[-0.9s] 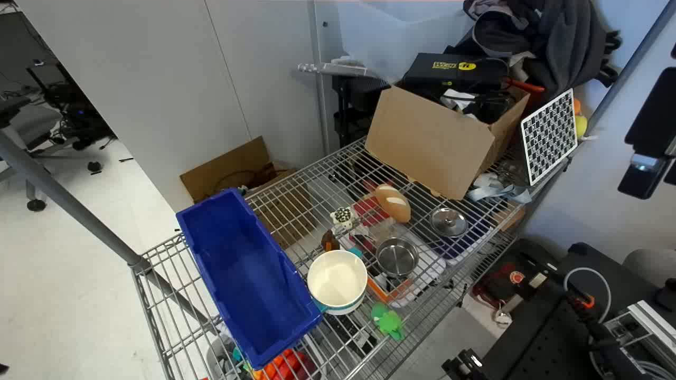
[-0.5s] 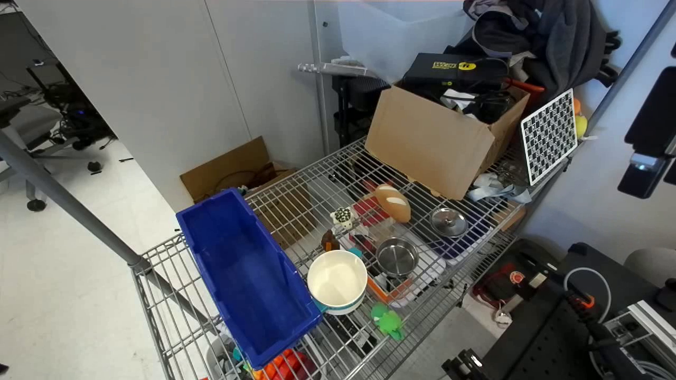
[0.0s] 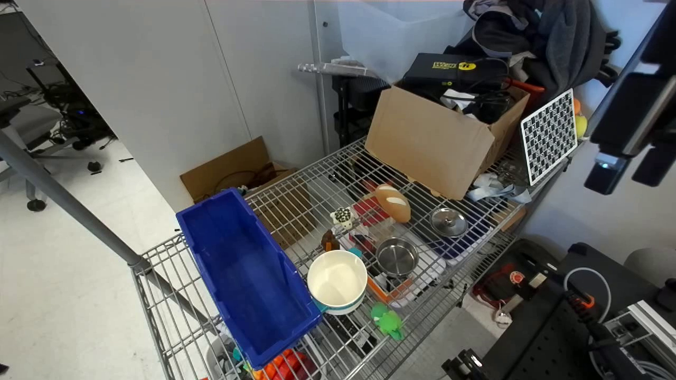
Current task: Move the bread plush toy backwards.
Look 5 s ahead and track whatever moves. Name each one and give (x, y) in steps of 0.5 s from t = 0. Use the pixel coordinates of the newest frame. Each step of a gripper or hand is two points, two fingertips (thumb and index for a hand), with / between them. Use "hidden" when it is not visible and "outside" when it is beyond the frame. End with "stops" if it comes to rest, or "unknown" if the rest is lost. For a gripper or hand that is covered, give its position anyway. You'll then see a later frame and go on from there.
bread plush toy: (393, 203) (393, 203) (393, 203) (393, 203) (392, 203) (382, 192) (365, 172) (363, 176) (359, 168) (359, 172) (359, 174)
human hand: outside outside outside outside outside (651, 208)/(639, 193) (612, 209)/(603, 196) (584, 207)/(581, 195) outside outside outside
gripper: (647, 181)/(602, 189) (506, 163)/(463, 161) (432, 174)/(395, 172) (413, 192)/(382, 195) (405, 200)/(382, 205) (389, 194)/(382, 195) (369, 171)/(365, 171) (367, 175)/(363, 174) (368, 167)/(354, 163) (384, 166)/(356, 158) (385, 168)/(354, 160)

